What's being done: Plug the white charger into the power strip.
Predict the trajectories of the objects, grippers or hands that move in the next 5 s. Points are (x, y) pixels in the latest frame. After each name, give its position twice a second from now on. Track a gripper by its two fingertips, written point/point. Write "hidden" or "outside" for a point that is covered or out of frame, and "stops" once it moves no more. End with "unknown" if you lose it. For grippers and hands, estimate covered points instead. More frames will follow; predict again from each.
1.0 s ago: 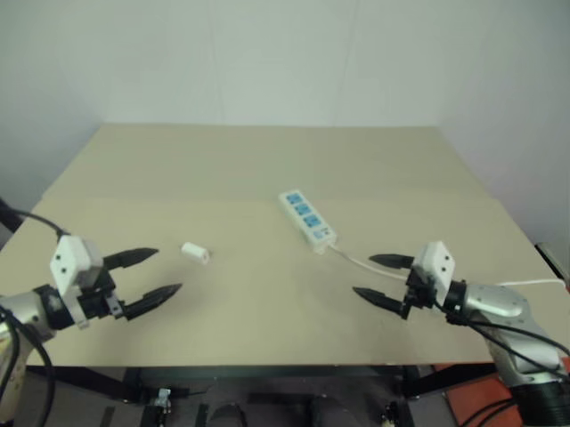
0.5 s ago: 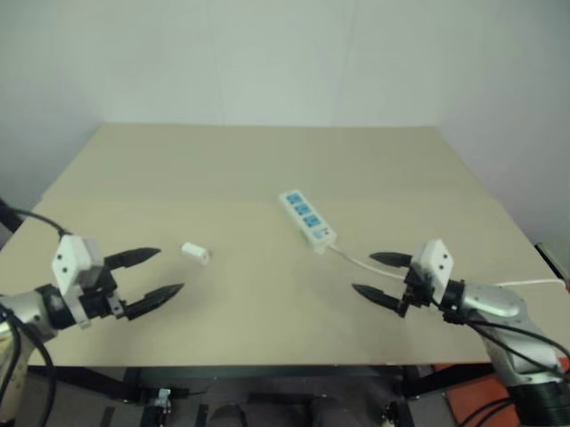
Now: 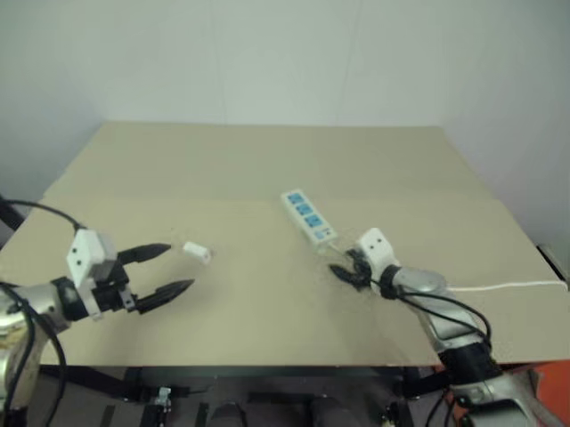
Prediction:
white power strip with blue sockets: (309, 220) (310, 237) (292, 259) (288, 261) (283, 263) (273, 286) stops
white charger: (197, 253) (197, 253) (194, 254) (195, 253) (196, 252) (189, 255) (189, 255) (189, 255) hidden hidden (216, 244)
left gripper: (172, 246)/(195, 280) (173, 246)/(194, 279) (176, 245)/(197, 278) (180, 235)/(198, 271) (185, 221)/(199, 260) (202, 195)/(199, 238) (206, 233)/(183, 264) (199, 246)/(185, 271) (201, 248)/(189, 269) (202, 249)/(192, 267) (224, 237)/(219, 253)
right gripper: (344, 252)/(328, 265) (341, 271)/(337, 275) (341, 263)/(321, 289) (325, 254)/(304, 276) (315, 257)/(296, 283) (300, 272)/(291, 306) stops

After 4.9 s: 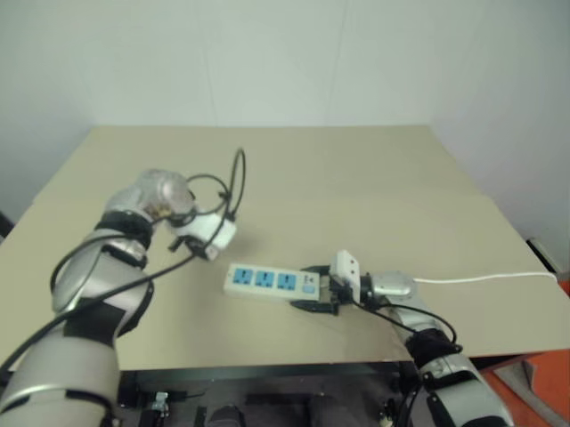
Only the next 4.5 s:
white power strip with blue sockets: (272, 282) (269, 289) (268, 291) (267, 292) stops
white charger: (205, 249) (261, 225) (276, 232) (279, 256) (282, 279) (282, 285) (281, 287) stops
left gripper: (213, 244)/(206, 260) (268, 210)/(271, 227) (283, 216)/(289, 233) (287, 241)/(291, 258) (290, 266)/(293, 282) (290, 273)/(293, 289) (289, 275)/(293, 291) (289, 278)/(292, 294) (278, 275)/(280, 304) (251, 213)/(253, 251)
right gripper: (299, 270)/(289, 303) (296, 273)/(289, 308) (295, 275)/(288, 310) (294, 275)/(287, 311) (293, 276)/(286, 311) stops

